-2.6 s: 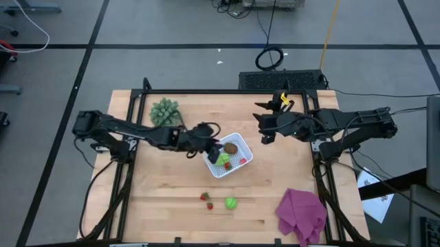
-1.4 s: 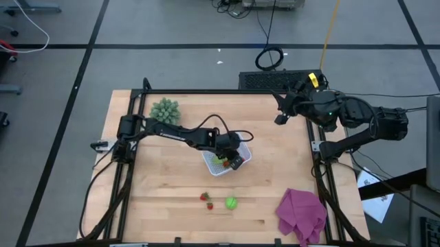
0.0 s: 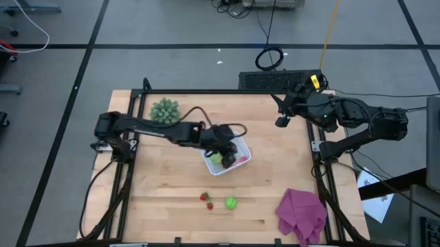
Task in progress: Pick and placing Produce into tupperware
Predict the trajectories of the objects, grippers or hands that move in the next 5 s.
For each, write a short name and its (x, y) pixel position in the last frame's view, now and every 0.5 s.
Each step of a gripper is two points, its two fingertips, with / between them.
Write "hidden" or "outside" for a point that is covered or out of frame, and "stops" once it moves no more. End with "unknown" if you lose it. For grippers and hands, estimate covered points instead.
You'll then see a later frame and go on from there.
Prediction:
robot's left gripper: (234, 146)/(237, 153) (202, 166)/(207, 173) (180, 160)/(185, 166) (156, 142)/(160, 146) (148, 152)/(151, 157) (149, 155)/(152, 160) (152, 157)/(155, 162) stops
robot's right gripper: (271, 94)/(276, 84) (256, 157)/(253, 147) (248, 193)/(244, 184) (231, 185)/(229, 175) (218, 181)/(220, 171) (234, 184)/(238, 176) (230, 195)/(234, 188) (236, 200)/(241, 192) (232, 202)/(238, 193) (232, 204)/(237, 196) (231, 206)/(236, 199)

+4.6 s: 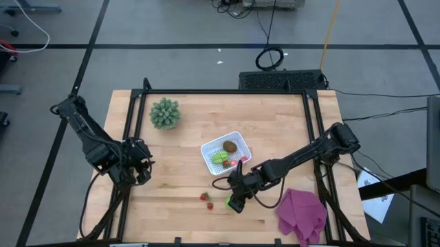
robot's left gripper: (152, 157)/(155, 162) (154, 160)/(156, 165) (159, 168)/(160, 174) (159, 167)/(160, 173) (158, 168)/(160, 173) (158, 168)/(160, 173) (158, 168)/(160, 174) (158, 168)/(160, 174) (159, 169)/(160, 174) (169, 191)/(169, 198) (193, 195)/(193, 202)
robot's right gripper: (232, 205)/(237, 197) (230, 207)/(236, 200) (231, 209)/(236, 201) (223, 213)/(226, 206) (225, 222)/(229, 216) (232, 210)/(236, 205) (228, 211)/(233, 206) (215, 216)/(219, 211) (213, 219)/(216, 214) (207, 218)/(206, 210) (223, 174)/(219, 163)

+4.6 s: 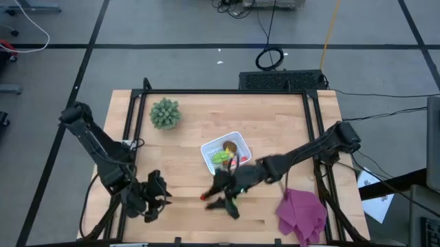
robot's left gripper: (172, 196)/(171, 203) (199, 195)/(199, 201) (216, 196)/(215, 203) (222, 197)/(221, 204) (227, 195)/(225, 210) (232, 196)/(229, 213) (232, 195)/(230, 211) (233, 195)/(231, 208) (233, 196)/(232, 207) (235, 194)/(233, 205) (226, 171)/(225, 182)
robot's right gripper: (206, 210)/(204, 201) (228, 173)/(224, 161) (231, 174)/(227, 163) (251, 159)/(246, 145) stops

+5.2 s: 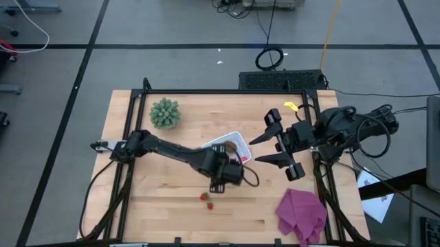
robot's left gripper: (223, 161)/(222, 173) (224, 140)/(224, 152) (220, 146)/(221, 156) (224, 147)/(224, 157) (227, 145)/(227, 156) (226, 144)/(226, 158) (209, 152)/(209, 169) (198, 190)/(199, 210) (201, 192)/(201, 210) (203, 186)/(205, 202) (202, 185)/(205, 200)
robot's right gripper: (255, 158)/(250, 144) (260, 156)/(255, 142) stops

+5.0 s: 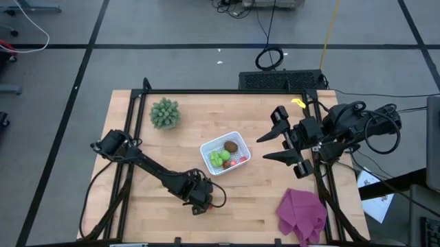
robot's left gripper: (202, 185)/(205, 200) (203, 185)/(205, 200) (203, 186)/(205, 198) (204, 189)/(205, 195) (203, 190)/(204, 197) (209, 170)/(211, 178) (219, 153)/(221, 159) (218, 150)/(221, 156) (219, 151)/(222, 157) (222, 153)/(224, 159) (224, 151)/(227, 160)

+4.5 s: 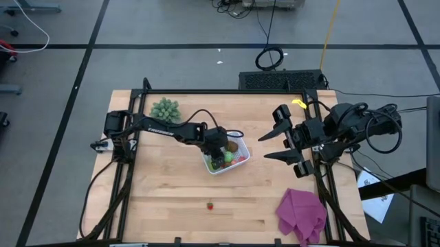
robot's left gripper: (222, 153)/(224, 159) (224, 151)/(227, 160) (211, 168)/(215, 178) (211, 191)/(219, 198) (213, 203)/(222, 207) (206, 201)/(216, 205) (207, 200)/(216, 204) (206, 202)/(215, 206) (205, 203)/(214, 207) stops
robot's right gripper: (265, 155)/(259, 141) (265, 155)/(259, 141) (264, 155)/(259, 142) (272, 155)/(265, 141) (287, 167)/(278, 154) stops

